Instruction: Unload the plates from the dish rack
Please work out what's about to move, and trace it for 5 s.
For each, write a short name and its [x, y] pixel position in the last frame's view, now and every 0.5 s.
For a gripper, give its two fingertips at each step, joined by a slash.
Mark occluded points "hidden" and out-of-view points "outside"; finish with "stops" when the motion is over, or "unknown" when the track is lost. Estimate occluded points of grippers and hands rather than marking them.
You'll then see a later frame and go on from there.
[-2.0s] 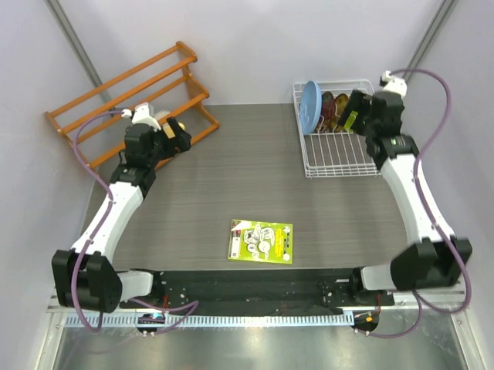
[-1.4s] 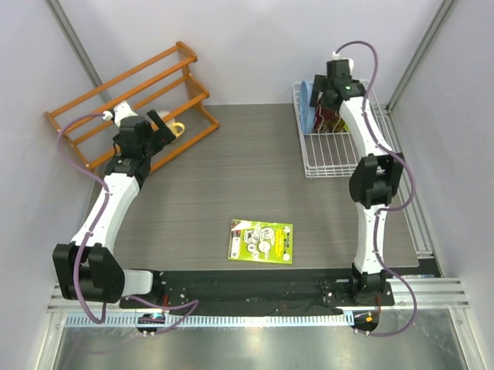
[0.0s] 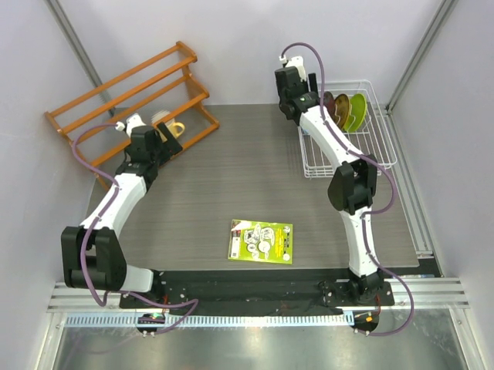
blue plate: [308, 106] [308, 106] [310, 106] [312, 106] [312, 102] [302, 95] [262, 125] [242, 140] [236, 147] [228, 163] [222, 172]
robot's left gripper: [155, 157]/[177, 143] [156, 160]/[177, 146] [157, 160]/[178, 147] [157, 161]/[179, 147] [158, 161]/[179, 147] [166, 157]/[187, 145] [191, 148]/[207, 138] [210, 158]/[218, 148] [217, 151]/[218, 151] [206, 162]/[207, 161] [203, 176]/[206, 175]
robot's right gripper: [294, 101]/[314, 98] [304, 105]/[309, 104] [312, 106]/[317, 105] [320, 108]/[321, 107] [325, 104]/[326, 104] [333, 76]/[334, 76] [287, 123]/[288, 123] [266, 144]/[267, 144] [261, 148]/[262, 149] [278, 137]/[298, 140] [310, 117]/[331, 121]

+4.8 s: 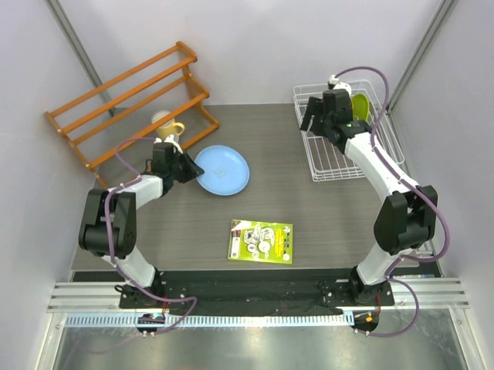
red floral plate: [328, 114] [328, 114] [328, 114] [328, 114] [324, 109] [321, 100] [296, 116] [261, 145] [247, 152] [242, 157] [236, 162]
robot's left gripper: [202, 172]/[203, 171] [195, 180]/[205, 175] [183, 170]/[197, 164] [176, 162]/[194, 155] [176, 163]/[195, 156] [178, 163]/[197, 156] [197, 151]/[213, 145] [220, 158]/[231, 152] [227, 157]/[233, 152] [231, 153]/[231, 153] [217, 163]/[217, 163]
robot's right gripper: [303, 124]/[324, 129] [319, 113]/[339, 116] [332, 109]/[346, 109] [337, 110]/[337, 110] [332, 109]/[333, 109] [351, 90]/[352, 90] [307, 113]/[307, 114] [273, 146]/[274, 146] [261, 154]/[261, 154] [259, 152]/[264, 154] [269, 143]/[283, 148]

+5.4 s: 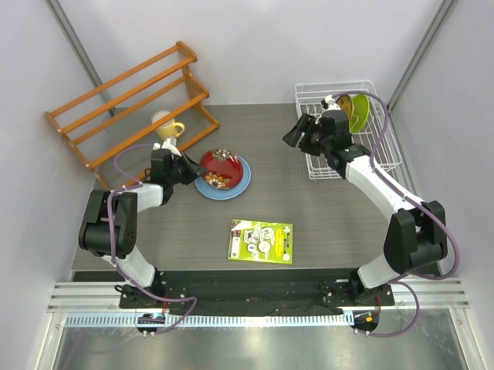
yellow patterned plate: [342, 113] [342, 113] [342, 113] [342, 113] [342, 113] [342, 113] [339, 112] [350, 89] [305, 112] [261, 149] [252, 146]
robot's left gripper: [206, 169]/[206, 169] [205, 174]/[209, 171] [198, 177]/[210, 169] [185, 157]/[205, 149] [186, 158]/[206, 150] [186, 158]/[206, 152] [186, 158]/[206, 152] [188, 159]/[208, 153] [203, 156]/[219, 148] [219, 160]/[230, 152] [225, 155]/[234, 148]
robot's right gripper: [284, 138]/[299, 144] [291, 140]/[306, 145] [315, 122]/[333, 127] [337, 118]/[358, 120] [346, 108]/[363, 109] [350, 108]/[351, 108] [350, 107]/[351, 107] [371, 81]/[372, 81] [311, 118]/[312, 118] [276, 144]/[277, 144] [265, 142]/[266, 143]

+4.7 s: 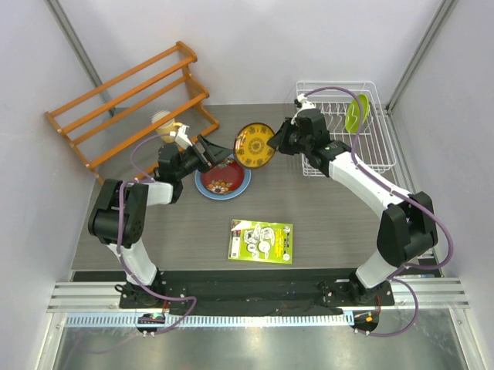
yellow patterned plate: [255, 145] [250, 147] [247, 150] [235, 158] [225, 174] stops
robot's left gripper: [223, 159]/[232, 150] [230, 154]/[234, 150] [232, 152]/[232, 152] [219, 159]/[219, 159] [210, 175]/[210, 175] [203, 175]/[207, 173] [198, 177]/[209, 172] [196, 158]/[211, 152] [202, 156]/[217, 152] stops
robot's right gripper: [270, 143]/[270, 143] [262, 144]/[263, 145] [258, 147]/[264, 149] [262, 148]/[275, 151] [271, 150]/[283, 154] [277, 150]/[289, 154] [309, 130]/[325, 134] [355, 109]/[375, 113] [362, 103]/[382, 105] [360, 110]/[372, 111] [364, 109]/[366, 109]

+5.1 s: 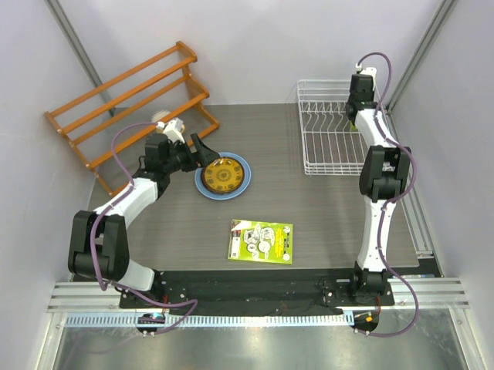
lime green plate: [357, 110] [357, 92] [297, 121] [276, 137] [256, 151] [250, 160] [226, 165] [221, 171] stops
robot's left gripper: [203, 159]/[218, 155] [203, 159]/[218, 154] [209, 153]/[222, 148] [222, 159]/[232, 154] [233, 159]/[239, 156] [235, 158]/[235, 158] [209, 165]/[210, 165] [207, 172]/[207, 172] [201, 173]/[213, 166] [188, 163]/[208, 157] [172, 136]/[199, 135]
robot's right gripper: [365, 108]/[366, 108] [380, 84]/[382, 85] [309, 120]/[311, 120] [274, 150]/[275, 151] [263, 153]/[265, 153] [256, 154]/[270, 158] [268, 156]/[285, 161] [271, 158]/[288, 162] [274, 159]/[291, 164] [287, 159]/[307, 163] [317, 143]/[346, 147]

